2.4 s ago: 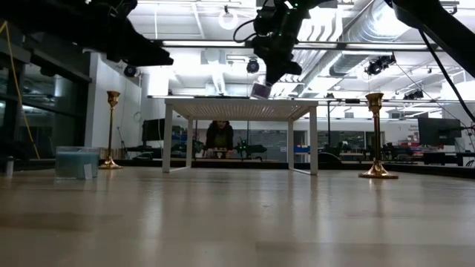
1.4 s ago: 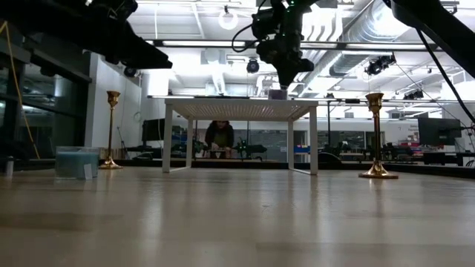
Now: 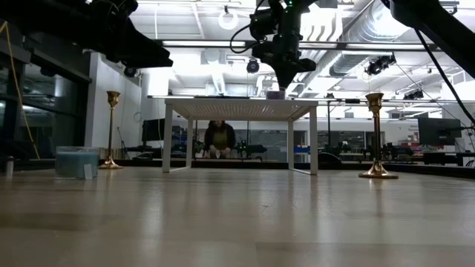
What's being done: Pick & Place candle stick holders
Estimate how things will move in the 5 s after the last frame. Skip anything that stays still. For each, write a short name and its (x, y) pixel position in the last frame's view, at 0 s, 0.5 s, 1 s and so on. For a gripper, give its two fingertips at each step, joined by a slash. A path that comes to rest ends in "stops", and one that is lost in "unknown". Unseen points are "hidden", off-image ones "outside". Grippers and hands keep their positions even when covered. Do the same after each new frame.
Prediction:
robot's left gripper: (172, 61)/(168, 53) (172, 61)/(169, 54) (172, 61)/(169, 54) (172, 61)/(169, 54) (172, 61)/(168, 54) (169, 69)/(166, 64) (164, 78)/(164, 73) (154, 95)/(153, 92) (128, 104)/(132, 101) (102, 135)/(103, 139) (93, 139)/(90, 141)
robot's right gripper: (284, 92)/(284, 92) (283, 92)/(283, 92) (282, 94)/(282, 94) (282, 96)/(283, 96) (281, 90)/(287, 91) (293, 55)/(297, 56) (304, 23)/(305, 23) (314, 67)/(314, 69) (326, 90)/(325, 93) (346, 102)/(343, 105) (349, 103)/(345, 105)

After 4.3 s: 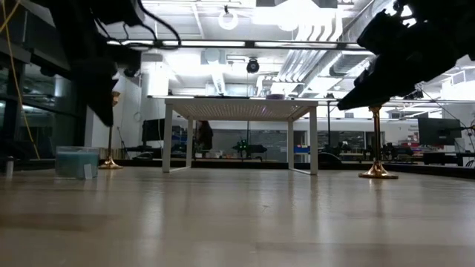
robot's left gripper: (109, 123)/(110, 126) (94, 139)/(95, 141) (88, 139)/(77, 142) (64, 141)/(42, 138) (90, 117)/(69, 110) (100, 111)/(64, 106) (95, 131)/(53, 134) (91, 140)/(51, 145) (80, 145)/(53, 147) (83, 145)/(58, 148) (84, 148)/(61, 152)
robot's right gripper: (342, 105)/(339, 108) (348, 102)/(345, 104) (349, 104)/(346, 106) (347, 104)/(344, 106) (347, 105)/(345, 107) (351, 107)/(348, 109) (354, 108)/(351, 110) (357, 105)/(354, 108) stops

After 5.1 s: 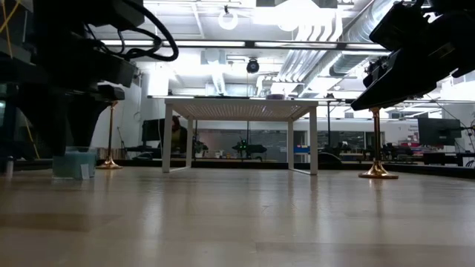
blue candle in glass jar: (74, 163) (90, 162) (106, 161) (151, 125) (215, 66) (233, 55) (242, 67) (245, 77) (248, 82) (250, 88) (251, 97)
robot's left gripper: (85, 148)/(63, 152) (79, 149)/(73, 150) (94, 148)/(94, 148) (160, 95)/(160, 95) (223, 48)/(223, 48) (230, 42)/(230, 42) (242, 65)/(242, 65) (248, 70)/(248, 70) (245, 73)/(245, 73) (255, 84)/(255, 84) (252, 90)/(252, 90)

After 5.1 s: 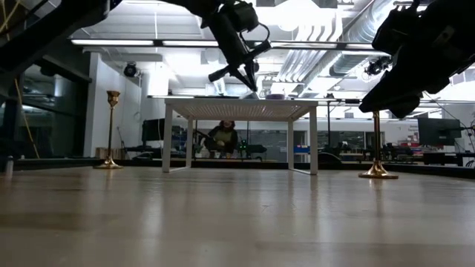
robot's left gripper: (253, 91)/(253, 91) (254, 92)/(254, 92) (255, 91)/(255, 91) (255, 91)/(255, 91) (259, 95)/(259, 95) (259, 96)/(262, 94) (258, 92)/(263, 89) (216, 68)/(220, 67) (186, 53)/(190, 53) (156, 74)/(165, 77) (138, 75)/(148, 80)
robot's right gripper: (365, 105)/(362, 110) (367, 105)/(364, 110) (367, 106)/(365, 111) (369, 106)/(366, 111) (371, 108)/(367, 113) (372, 110)/(369, 115) (372, 111)/(369, 115) (390, 124)/(386, 128) (404, 118)/(400, 123) (415, 114)/(411, 119) (411, 113)/(407, 118)

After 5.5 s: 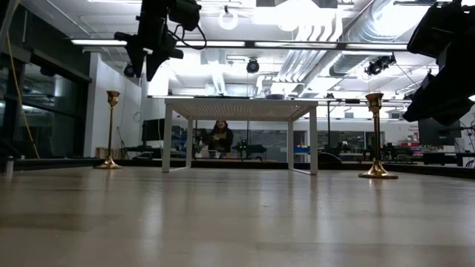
robot's left gripper: (139, 77)/(148, 81) (144, 85)/(153, 89) (154, 75)/(162, 81) (170, 66)/(180, 71) (162, 74)/(173, 80) (136, 79)/(149, 81) (117, 90)/(130, 91) (104, 91)/(123, 93) (92, 93)/(120, 96) (95, 95)/(123, 97) (96, 95)/(124, 96)

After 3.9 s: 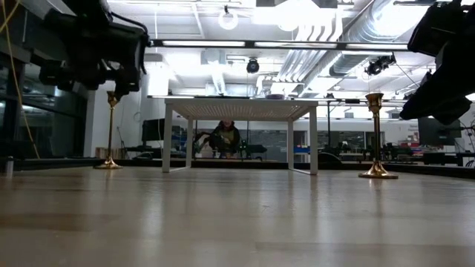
robot's left gripper: (92, 94)/(120, 97) (94, 95)/(122, 96) (96, 95)/(124, 96) (99, 96)/(121, 97) (104, 96)/(116, 97) (107, 99)/(113, 100) (103, 104)/(115, 105) (98, 101)/(125, 102) (100, 101)/(127, 103) (106, 102)/(122, 104) (110, 103)/(117, 104)

